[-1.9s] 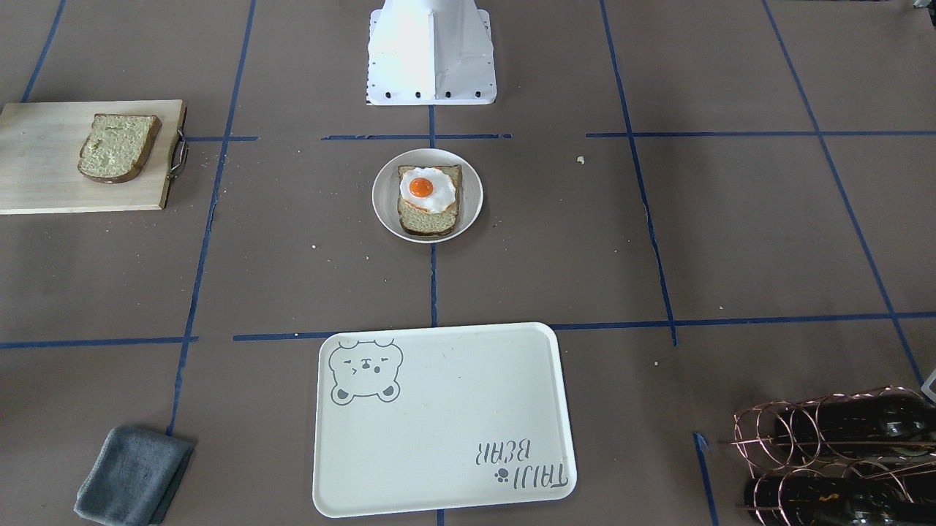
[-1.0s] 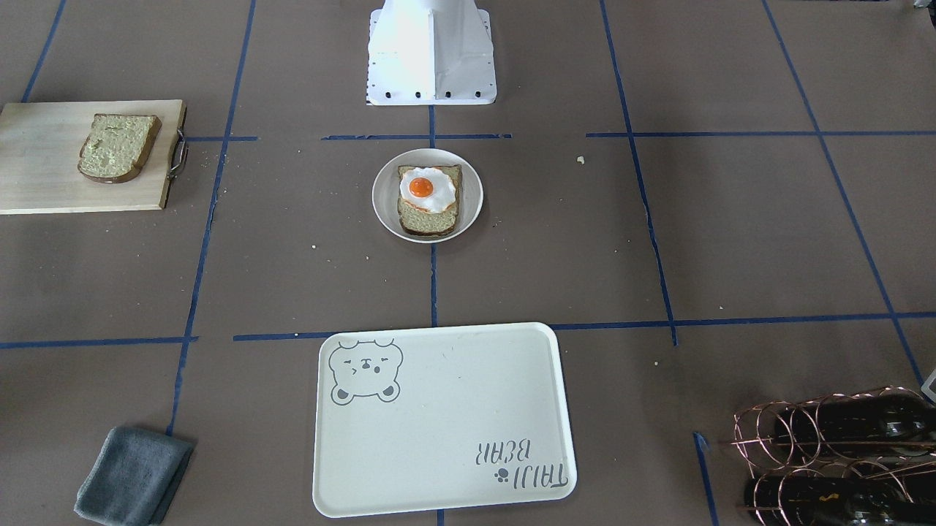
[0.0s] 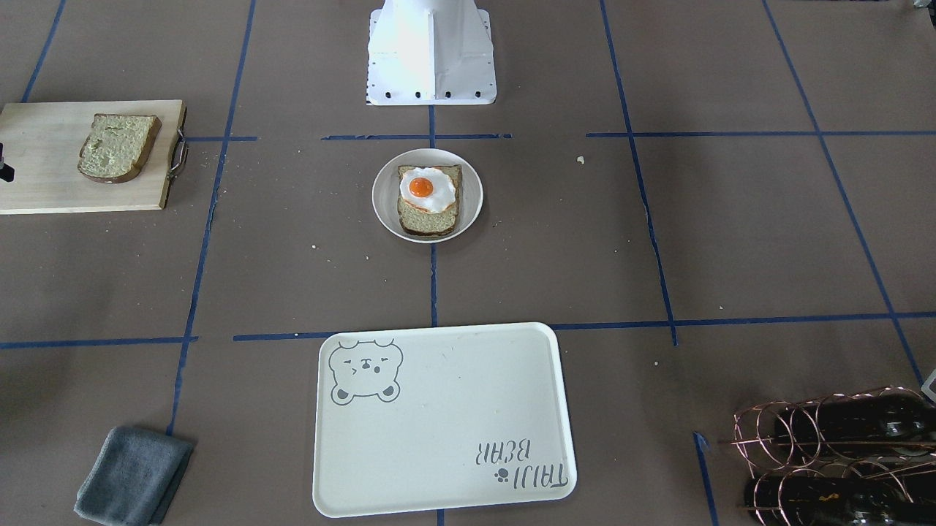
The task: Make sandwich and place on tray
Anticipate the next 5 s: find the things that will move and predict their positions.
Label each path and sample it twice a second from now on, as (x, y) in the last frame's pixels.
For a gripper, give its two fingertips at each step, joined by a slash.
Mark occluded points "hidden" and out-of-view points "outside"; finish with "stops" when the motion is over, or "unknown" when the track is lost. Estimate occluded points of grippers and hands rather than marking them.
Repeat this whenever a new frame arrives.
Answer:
plain bread slice: (118, 148) (118, 148) (118, 148) (118, 148) (118, 148) (118, 148) (118, 148) (118, 148) (122, 146) (127, 145) (177, 149)
robot's right gripper: (10, 178)/outside (48, 155)/outside (88, 147)/(42, 154) (107, 147)/(63, 152) (106, 150)/(66, 154) (109, 148)/(74, 151) (104, 148)/(75, 150) (102, 147)/(75, 148) (102, 146)/(81, 147) (102, 145)/(98, 145) (118, 132)/(115, 133)

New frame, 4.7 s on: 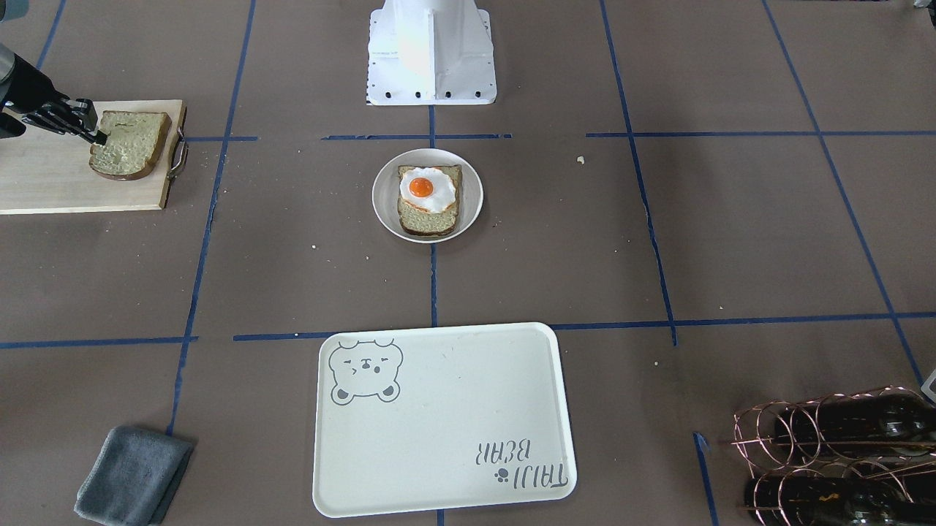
plain bread slice: (129, 145) (204, 151) (280, 158) (349, 156) (387, 162) (412, 172) (431, 180) stops
robot's left gripper: outside outside outside outside outside outside outside outside outside/(918, 182) (821, 203)/(783, 187) (616, 199)/(582, 194)
robot's right gripper: (107, 141)/(103, 141) (133, 133)/(129, 134) (237, 155)/(234, 157) (364, 152)/(361, 153) (413, 150)/(410, 151) (407, 173)/(404, 174) (407, 177)/(404, 178) (409, 179)/(396, 182) (409, 179)/(382, 184) (345, 196)/(302, 201) (244, 222)/(200, 229)

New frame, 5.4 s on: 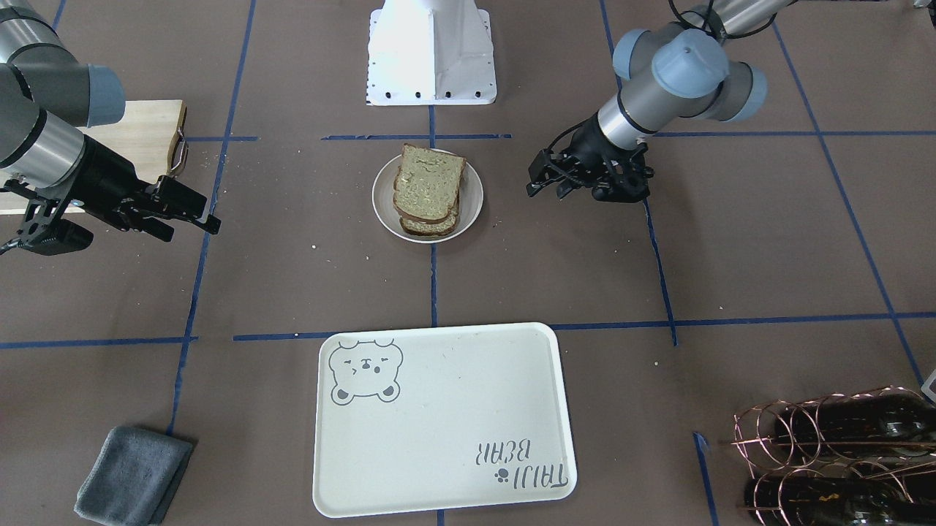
plain bread slice: (429, 183) (429, 183) (429, 183) (429, 183) (426, 188) (423, 194) (427, 213) (453, 281) (469, 336) (457, 362) (446, 388)
round white plate: (427, 196) (427, 196) (427, 196) (427, 196) (426, 200) (425, 204) (429, 222) (454, 287) (468, 341) (458, 367) (448, 394)
bread slice with egg: (429, 200) (429, 200) (429, 200) (429, 200) (427, 205) (426, 210) (431, 227) (455, 292) (469, 345) (459, 372) (448, 398)
robot's left gripper: (545, 199)/(518, 198) (505, 203)/(480, 203) (491, 200)/(469, 200) (486, 198)/(471, 197) (480, 196)/(470, 195) (474, 193)/(470, 193) (475, 204)/(472, 205) (491, 236)/(489, 237) (511, 315)/(510, 317) (479, 356)/(478, 358) (481, 366)/(479, 368)

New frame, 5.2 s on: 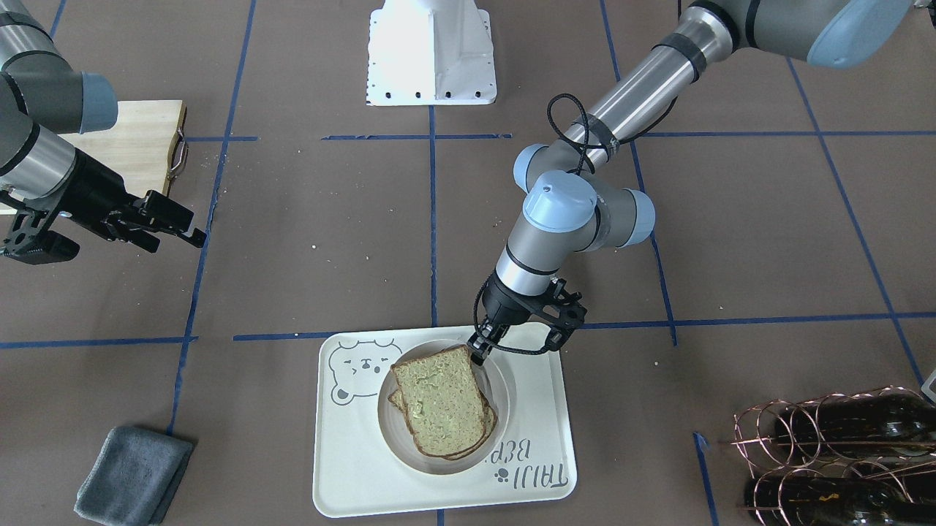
robot's left gripper: (482, 368)/(481, 370) (488, 361)/(476, 374) (522, 335)/(508, 347) (598, 275)/(580, 279) (749, 238)/(723, 233) (913, 217)/(881, 208) outside outside outside outside outside
robot's right gripper: (205, 244)/(161, 249) (204, 244)/(160, 249) (203, 243)/(159, 248) (172, 233)/(129, 238) (80, 228)/(30, 240) outside outside outside outside outside outside

